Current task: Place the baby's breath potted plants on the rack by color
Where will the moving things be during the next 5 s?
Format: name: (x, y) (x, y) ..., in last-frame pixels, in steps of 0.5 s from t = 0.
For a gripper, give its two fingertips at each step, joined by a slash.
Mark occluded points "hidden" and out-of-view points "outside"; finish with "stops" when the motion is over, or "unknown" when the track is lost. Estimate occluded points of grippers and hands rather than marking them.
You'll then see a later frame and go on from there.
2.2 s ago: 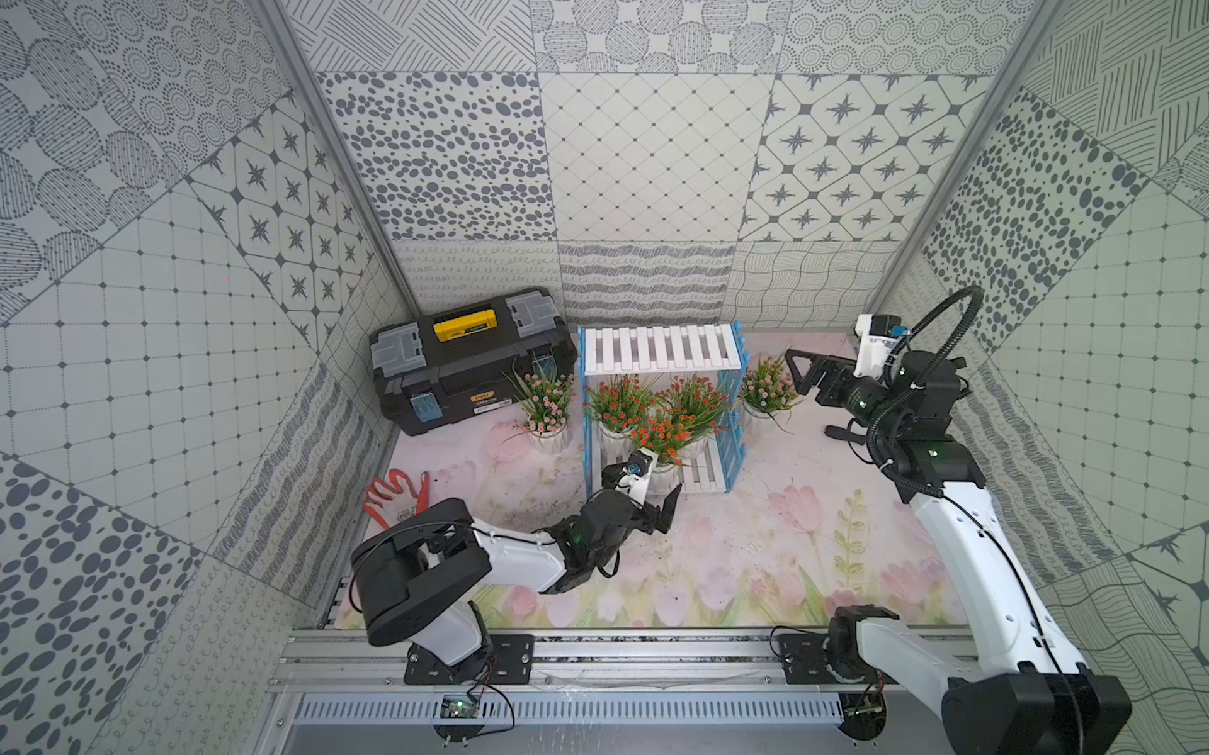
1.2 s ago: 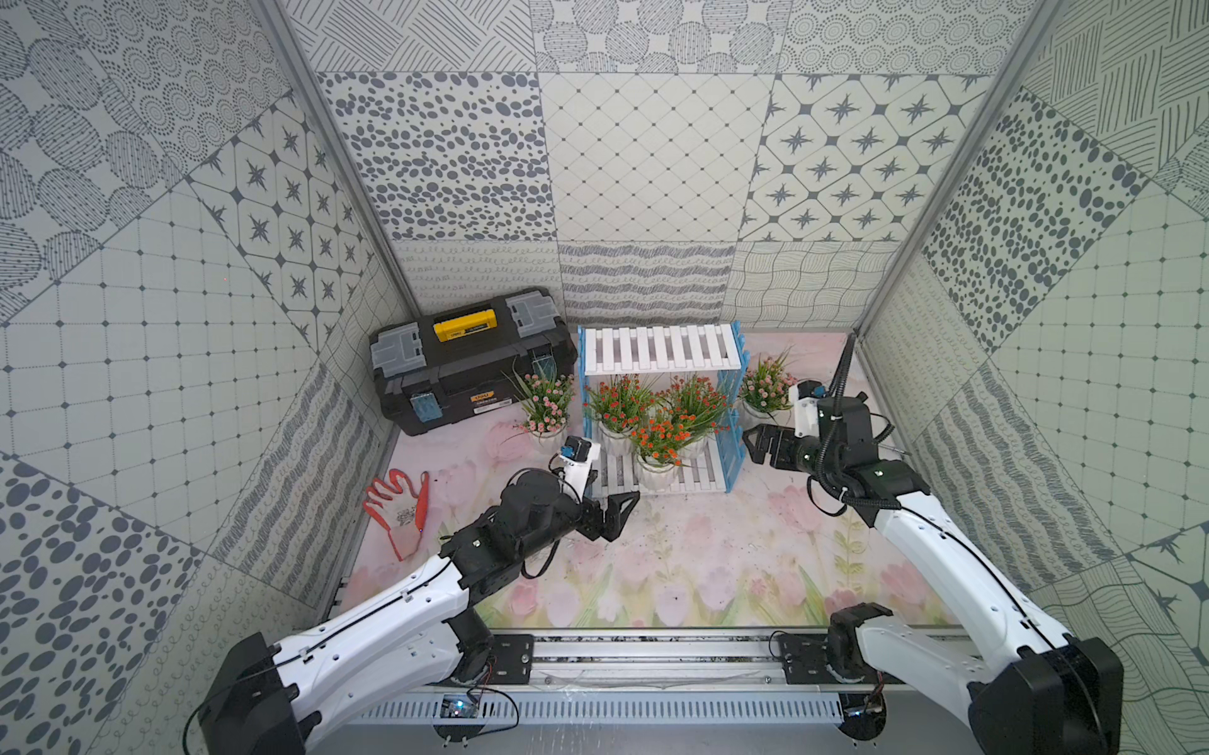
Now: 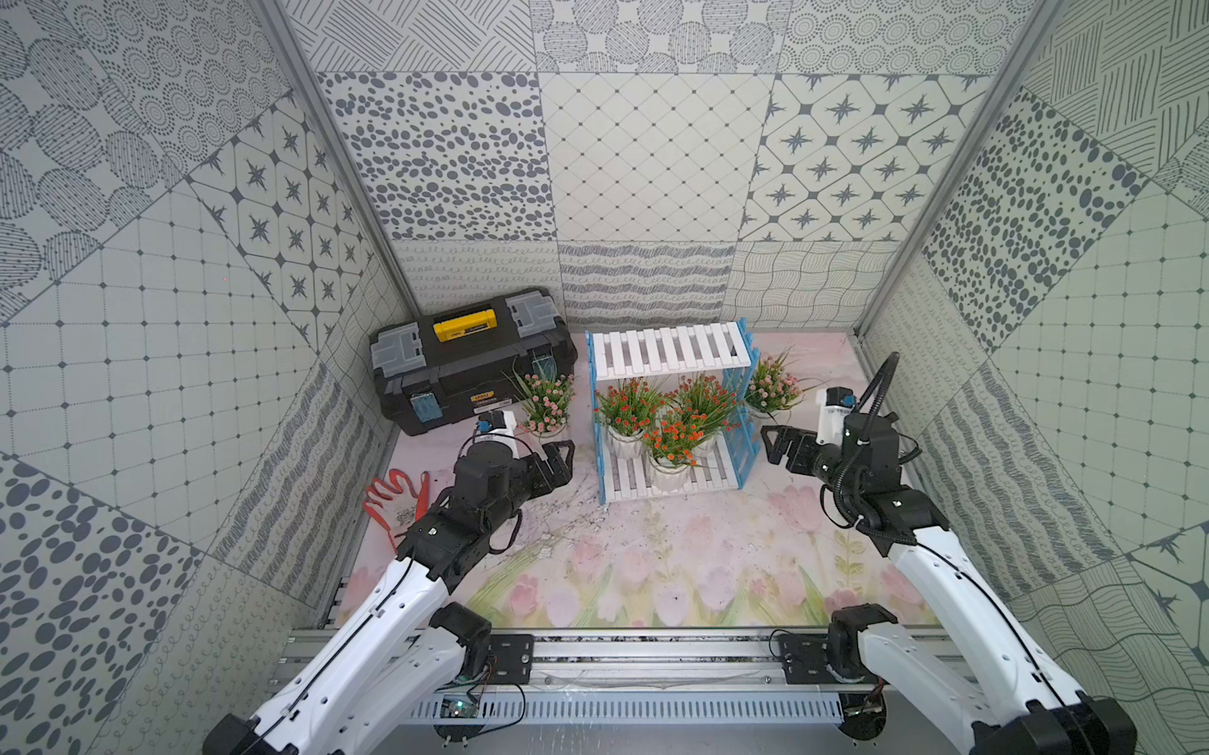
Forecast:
robot's left gripper: (531, 459)/(571, 444) (535, 468)/(574, 452) (543, 463)/(581, 447) (547, 453)/(584, 437) (549, 444)/(586, 429) (551, 441)/(588, 426) stops
robot's right gripper: (763, 429)/(806, 437) (780, 415)/(824, 428) (758, 420)/(799, 427) (748, 416)/(787, 416) (745, 409)/(783, 404) (742, 407)/(780, 402) (740, 404)/(777, 399) (738, 405)/(776, 398) (739, 406)/(776, 399) (744, 408)/(780, 402) (750, 415)/(787, 410)

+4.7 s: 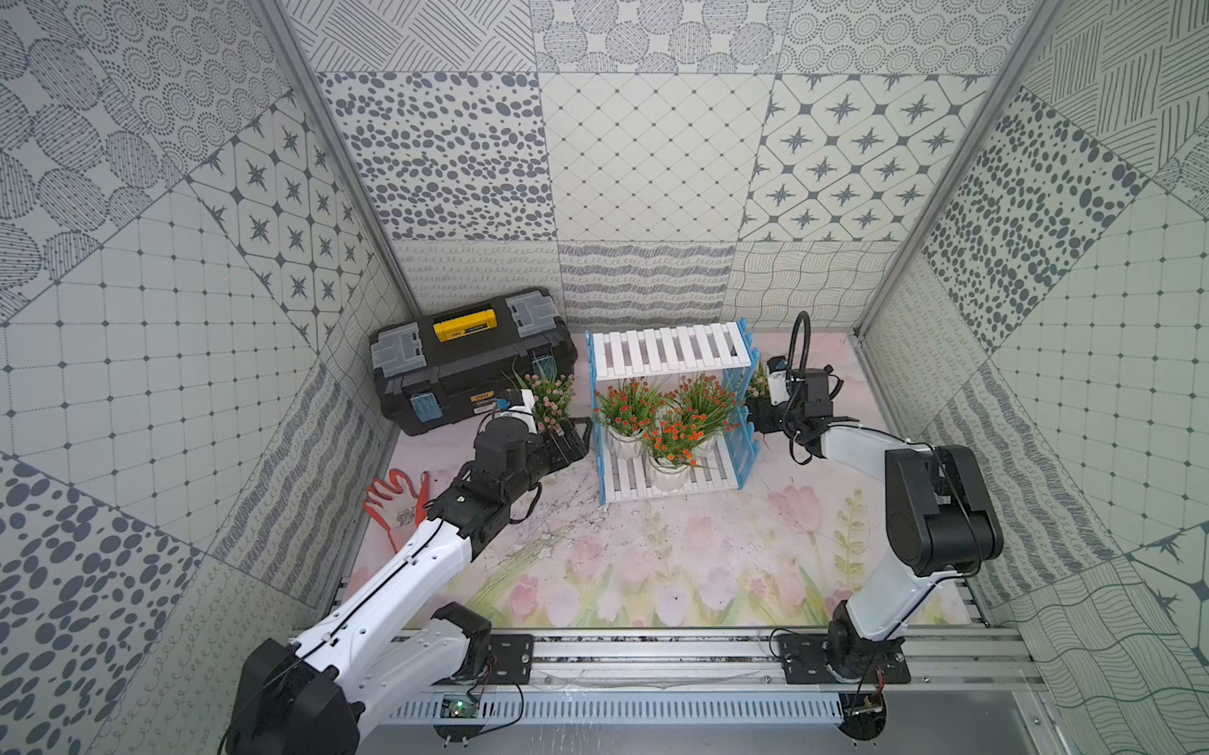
pink flowers in white pot: (765, 393) (771, 396) (784, 379) (799, 348) (797, 333) (786, 320) (741, 315) (722, 311) (710, 302) stops
robot's right gripper: (745, 409)/(780, 403) (754, 413)/(791, 409) (768, 394)/(808, 393) (787, 363)/(831, 362) (785, 344)/(833, 340) (756, 336)/(804, 323) (718, 333)/(763, 316) (702, 332)/(745, 314) (691, 318)/(734, 300) (695, 303)/(740, 286) (696, 315)/(739, 299)

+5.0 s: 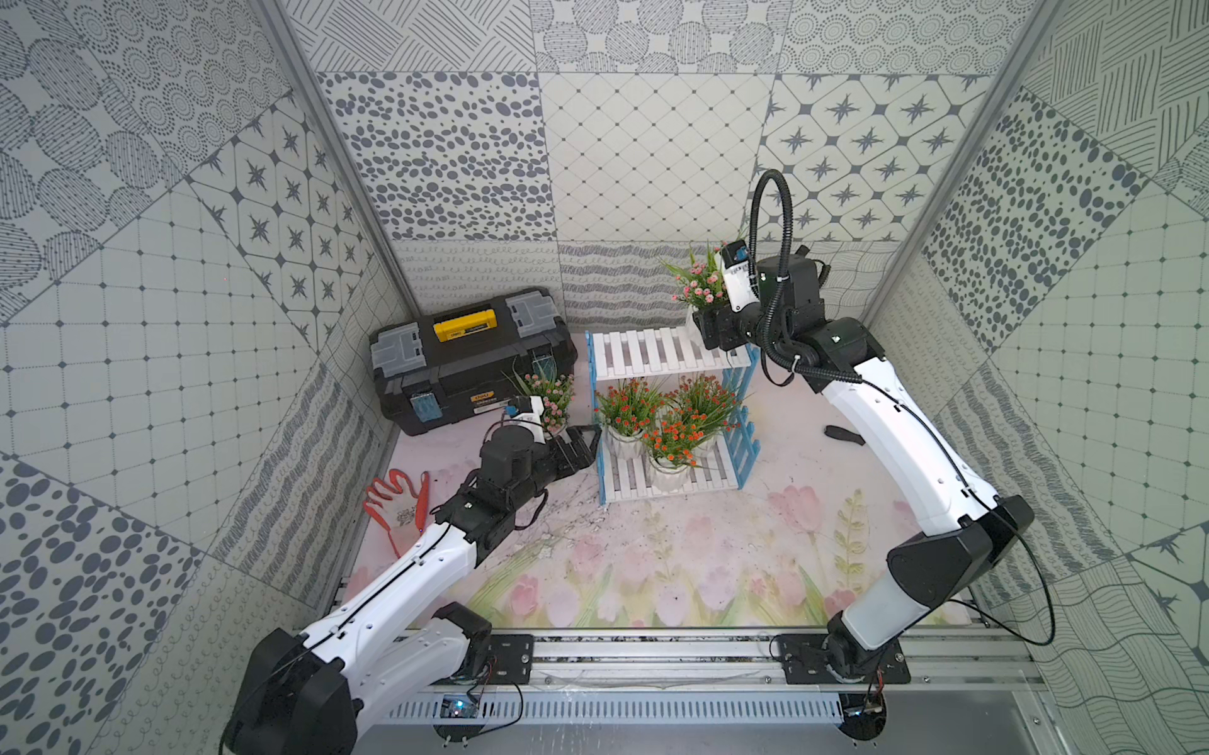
robot's left gripper: (565, 442)/(598, 429) (566, 443)/(599, 429) (566, 443)/(599, 429) (566, 442)/(599, 428) (567, 441)/(600, 427) (566, 439)/(599, 425) (566, 438)/(599, 424) (563, 438)/(596, 425) (537, 445)/(577, 432) (522, 500)/(568, 487) (528, 478)/(574, 476)
robot's right gripper: (696, 315)/(739, 299) (700, 312)/(743, 297) (698, 317)/(739, 303) (698, 318)/(739, 304) (698, 320)/(739, 306) (695, 320)/(737, 305) (692, 318)/(739, 301) (709, 309)/(759, 290) (762, 329)/(815, 308) (756, 339)/(802, 323) (753, 347)/(797, 330)

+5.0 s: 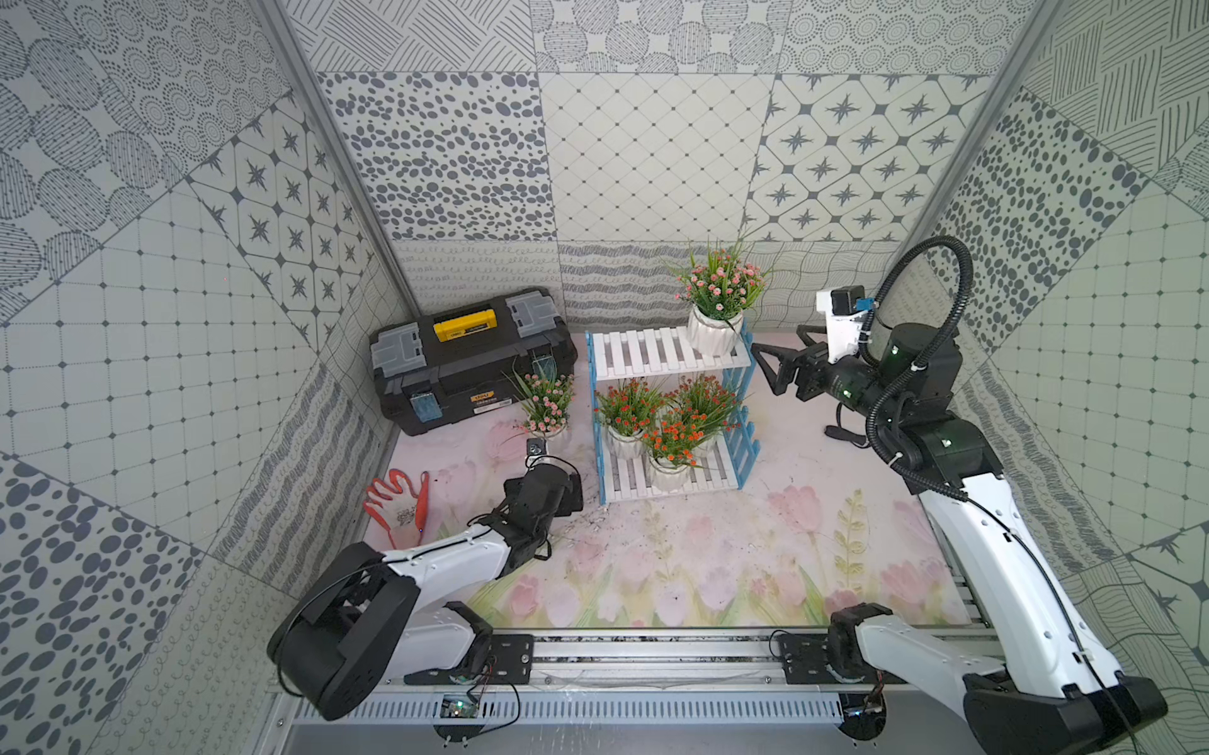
robot's left gripper: (528, 478)/(574, 476) (536, 437)/(580, 437) (530, 423)/(574, 419) (528, 411)/(567, 402) (528, 411)/(566, 401) (530, 409)/(560, 400) (528, 407)/(564, 398) (527, 409)/(566, 399) (535, 402)/(575, 394) (535, 410)/(577, 404) (534, 411)/(574, 405)

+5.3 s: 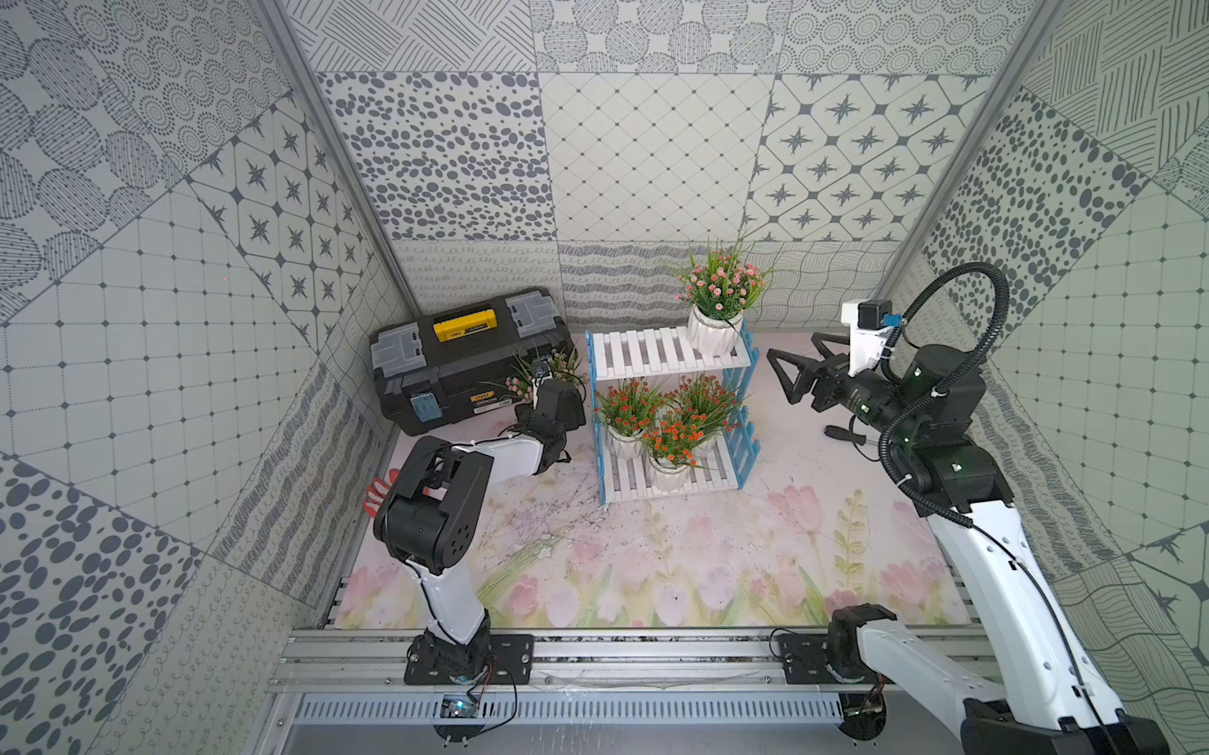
pink flowers in white pot: (550, 389) (547, 386) (545, 389) (542, 398) (542, 394) (540, 379) (545, 361) (552, 343) (562, 319) (600, 298) (635, 297)
robot's left gripper: (533, 406)/(572, 399) (533, 401)/(569, 393) (533, 401)/(568, 393) (531, 417)/(566, 411) (525, 414)/(563, 408) (520, 398)/(559, 395) (521, 384)/(563, 384) (521, 361)/(564, 364) (532, 335)/(576, 341) (566, 310)/(610, 320) (603, 309)/(645, 323)

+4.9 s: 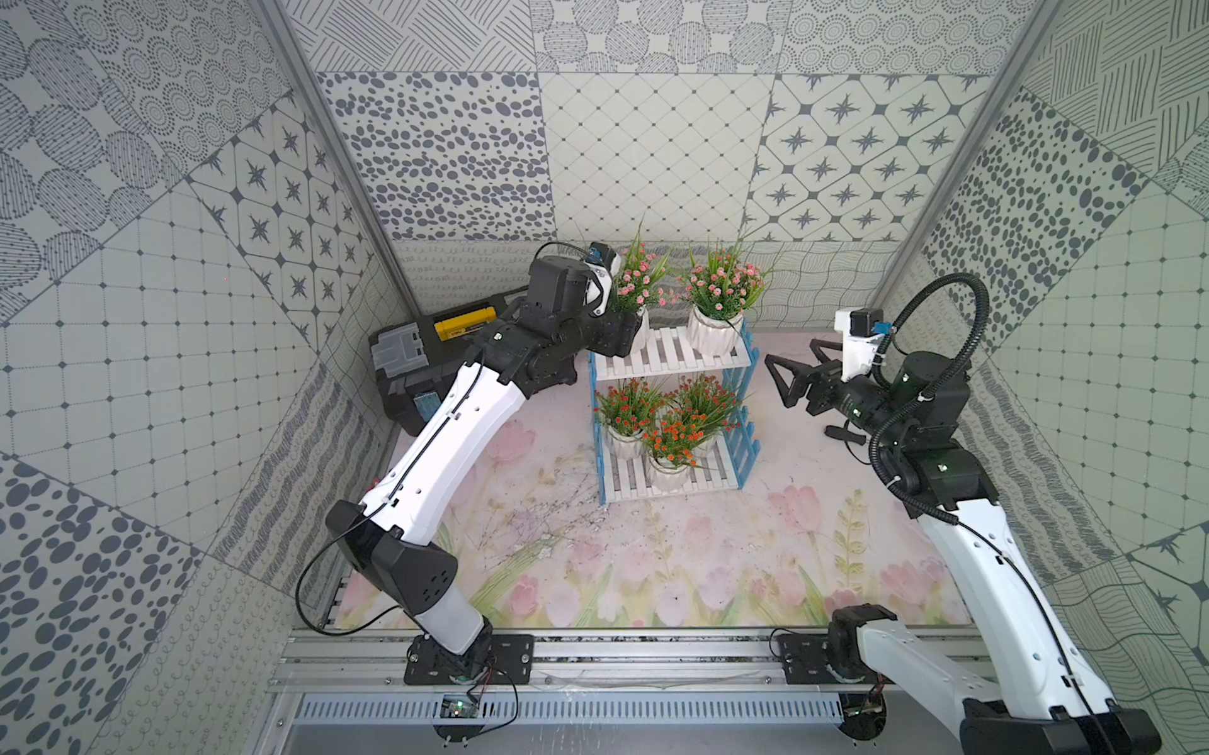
pink flowers in white pot: (633, 294) (646, 308) (653, 311) (652, 315) (647, 314) (641, 315) stops
robot's left gripper: (597, 307)/(639, 321) (615, 320)/(655, 336) (622, 319)/(662, 337) (621, 321)/(661, 342) (612, 321)/(653, 339) (603, 322)/(652, 341) (603, 332)/(650, 351) (588, 337)/(632, 358) (487, 361)/(530, 352) (470, 438)/(514, 425) (474, 457)/(517, 451)
robot's right gripper: (768, 358)/(810, 344) (770, 358)/(813, 344) (771, 358)/(814, 344) (770, 358)/(814, 344) (772, 358)/(816, 344) (772, 358)/(816, 344) (771, 359)/(815, 344) (767, 359)/(809, 347) (787, 358)/(829, 362) (773, 407)/(812, 415) (771, 422)/(811, 426)

